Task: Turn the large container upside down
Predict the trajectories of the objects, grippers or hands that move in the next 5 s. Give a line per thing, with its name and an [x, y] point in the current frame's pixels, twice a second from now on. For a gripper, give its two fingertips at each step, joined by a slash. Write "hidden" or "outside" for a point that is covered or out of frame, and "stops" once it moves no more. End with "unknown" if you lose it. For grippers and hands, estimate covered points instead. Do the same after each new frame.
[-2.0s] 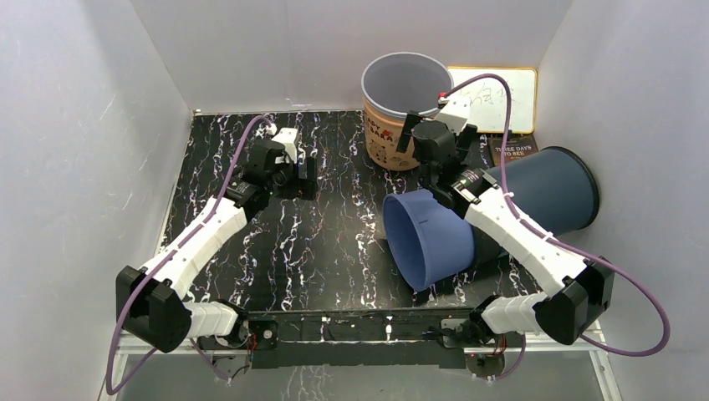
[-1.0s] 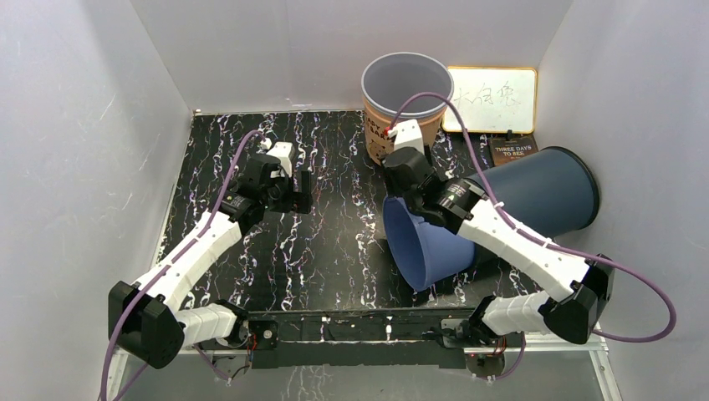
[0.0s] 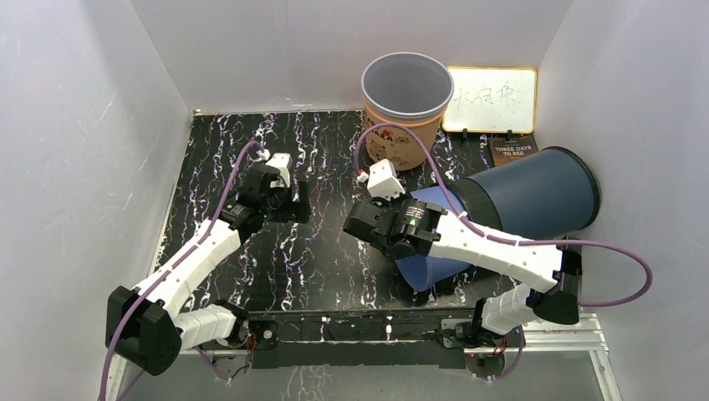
large dark blue container: [534, 196] [534, 196] [513, 208] [515, 212] [515, 213] [514, 212] [511, 213] stops
light blue footed bucket: [434, 236] [434, 236] [404, 244] [403, 246] [403, 246] [403, 245] [387, 224] [313, 218] [301, 207] [307, 191] [312, 175]
black ribbed bucket: [495, 214] [495, 214] [469, 226] [470, 228] [470, 228] [470, 227] [464, 217] [456, 216] stops
robot's left gripper: [280, 208]/[310, 211] [272, 209]/[303, 212] [265, 206]/[297, 207] [276, 210]/[305, 209] [330, 220]/[346, 216] [367, 226]/[378, 224] [359, 218]/[359, 218] [298, 219]/[299, 219] [300, 204]/[300, 204] [320, 173]/[321, 172] [302, 170]/[303, 170]
robot's right gripper: [410, 207]/[414, 205] [404, 208]/[407, 206] [355, 209]/[355, 209] [354, 195]/[369, 188] [394, 160]/[426, 157] [413, 159]/[443, 158] [425, 169]/[454, 169] [423, 172]/[451, 172] [422, 172]/[451, 172] [418, 171]/[446, 171] [415, 169]/[442, 169]

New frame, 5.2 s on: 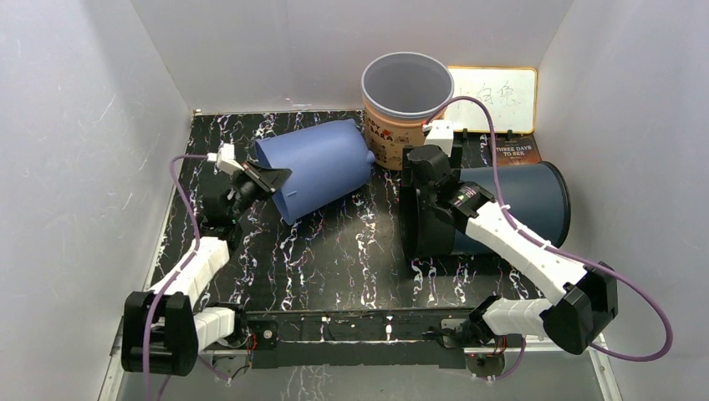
light blue footed bucket: [315, 167] [303, 158] [297, 148] [297, 139] [283, 132] [276, 132] [270, 137] [275, 133] [291, 117] [321, 106] [333, 105]
robot's left gripper: [288, 171]/[288, 171] [268, 172]/[268, 172] [258, 139]/[258, 138] [259, 142]/[259, 142] [239, 157]/[239, 157] [256, 190]/[252, 181] [240, 175]/[242, 165] [227, 178]/[235, 168] [258, 165]/[268, 157] [295, 146]/[307, 141] [281, 168]/[296, 162]

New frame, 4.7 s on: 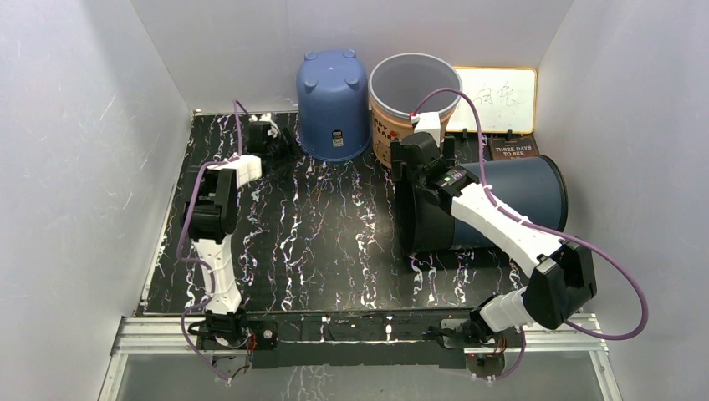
large dark blue container: [507, 203] [511, 208] [514, 215] [514, 214] [514, 212] [514, 212] [512, 212] [510, 215] [511, 232] [515, 251] [515, 251]
black ribbed bucket: [451, 208] [452, 213] [453, 221] [454, 221] [455, 219] [450, 219] [423, 217] [376, 207] [347, 198] [359, 196] [362, 194]
robot's left gripper: [291, 157]/[304, 152] [288, 169]/[302, 165] [367, 206]/[379, 211] [407, 219]/[420, 227] [412, 210]/[426, 220] [422, 219]/[438, 225] [419, 227]/[420, 227] [360, 223]/[360, 223] [338, 218]/[338, 218] [351, 216]/[351, 216] [359, 219]/[359, 220]
robot's right gripper: [403, 165]/[437, 163] [405, 172]/[440, 169] [424, 156]/[461, 159] [450, 163]/[487, 170] [451, 171]/[487, 178] [450, 175]/[486, 183] [447, 173]/[483, 181] [445, 172]/[480, 180] [444, 178]/[479, 185] stops

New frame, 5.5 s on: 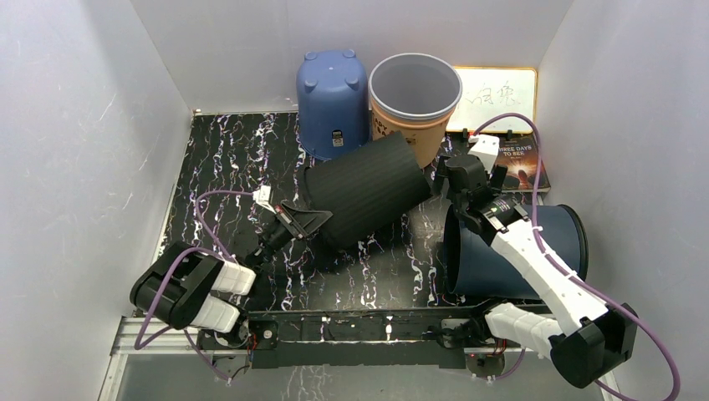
black ribbed bucket: [364, 192] [353, 187] [337, 174] [315, 173] [292, 174] [291, 174] [291, 174] [278, 167] [247, 149] [235, 140] [234, 138]
robot's left gripper: [332, 215]/[332, 215] [318, 210]/[318, 210] [309, 213]/[309, 213] [309, 243]/[310, 241] [300, 236]/[306, 226] [276, 228]/[291, 217] [264, 221]/[282, 210] [255, 215]/[277, 206] [247, 210]/[273, 202] [246, 210]/[274, 203] [253, 207]/[279, 200]
robot's right gripper: [445, 179]/[480, 187] [446, 172]/[482, 181] [445, 173]/[480, 181] [444, 173]/[479, 181] [441, 175]/[477, 182] [415, 185]/[448, 187] [367, 199]/[398, 193] [326, 205]/[354, 196] [276, 181]/[302, 171] [252, 169]/[277, 159] [299, 158]/[330, 151]

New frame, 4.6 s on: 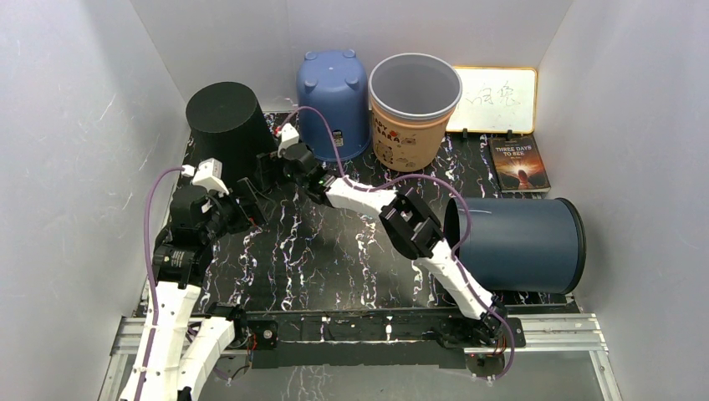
large dark blue container: [514, 244] [514, 247] [514, 250] [515, 253] [515, 249] [515, 248] [515, 249] [516, 244] [497, 239] [464, 238] [447, 236]
robot's left gripper: [246, 210]/[274, 203] [260, 208]/[284, 202] [321, 209]/[340, 211] [389, 226]/[407, 235] [436, 223]/[452, 230] [463, 227]/[475, 234] [475, 233]/[486, 238] [485, 238]/[485, 238] [458, 251]/[458, 251] [421, 250]/[421, 250] [440, 246]/[440, 246]
robot's right gripper: [257, 172]/[282, 161] [313, 147]/[346, 143] [399, 126]/[437, 135] [438, 136]/[475, 148] [456, 136]/[492, 151] [461, 139]/[496, 153] [465, 138]/[501, 153] [467, 137]/[503, 152] [469, 140]/[504, 155] [472, 139]/[506, 154] [490, 128]/[524, 146]

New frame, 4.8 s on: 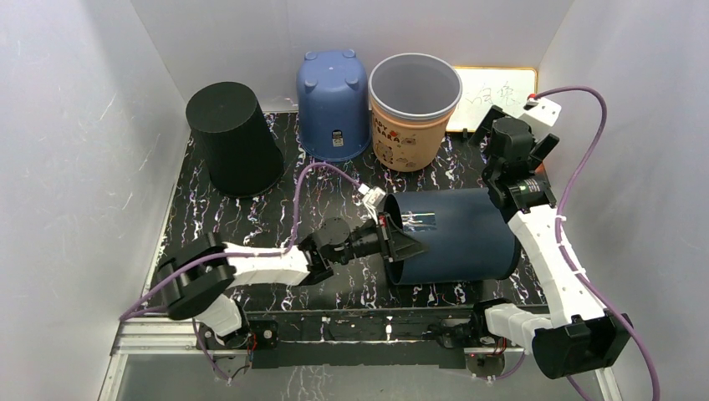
large dark blue container: [452, 236] [437, 237] [415, 231] [437, 223] [455, 224] [424, 219] [397, 207] [393, 205] [394, 202] [397, 197] [400, 195]
robot's left gripper: [429, 247]/[429, 247] [437, 239]/[437, 239] [367, 237]/[367, 237] [418, 204]/[418, 204] [430, 224]/[430, 224] [389, 222]/[389, 222] [361, 213]/[361, 213] [360, 216]/[360, 216] [360, 217]/[360, 217] [354, 234]/[357, 230] [349, 241]/[353, 235]
robot's right gripper: [489, 129]/[523, 147] [490, 127]/[524, 145] [483, 131]/[516, 149] [484, 129]/[517, 147] [487, 126]/[520, 144] [472, 133]/[505, 149] [450, 163]/[473, 172] [440, 173]/[441, 174] [441, 174]/[441, 174] [440, 163]/[440, 164] [431, 161]/[431, 161]

